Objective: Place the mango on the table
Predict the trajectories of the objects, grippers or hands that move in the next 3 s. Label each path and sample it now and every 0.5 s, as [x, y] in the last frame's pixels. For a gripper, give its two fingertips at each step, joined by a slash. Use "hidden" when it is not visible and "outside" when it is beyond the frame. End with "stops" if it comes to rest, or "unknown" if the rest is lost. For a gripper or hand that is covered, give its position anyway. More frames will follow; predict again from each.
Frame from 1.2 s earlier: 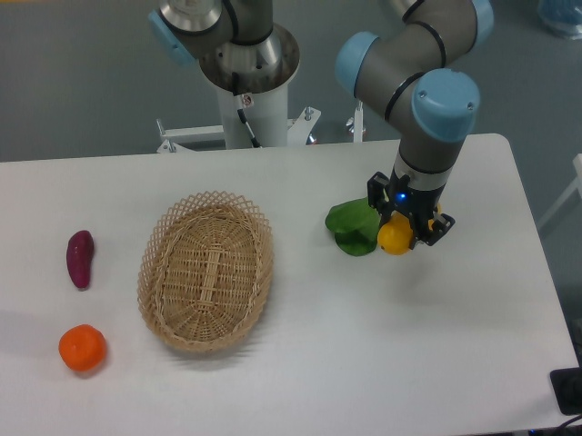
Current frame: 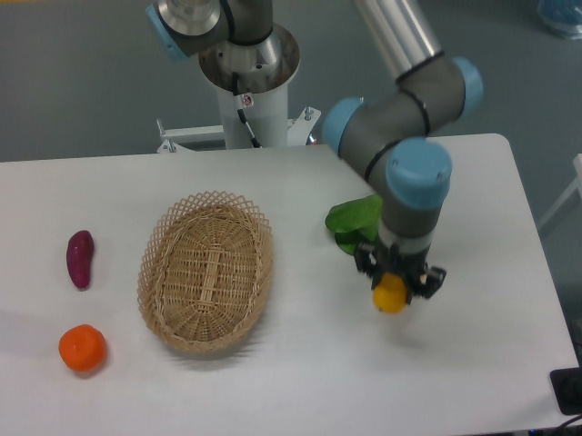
yellow mango: [394, 285] [377, 326] [367, 342] [359, 352] stops
robot gripper: [375, 284]/[411, 296] [358, 328]/[396, 339] [345, 345]/[385, 356] [336, 354]/[380, 367] [342, 345]/[395, 361] [353, 317]/[410, 340] [370, 267]/[424, 299]

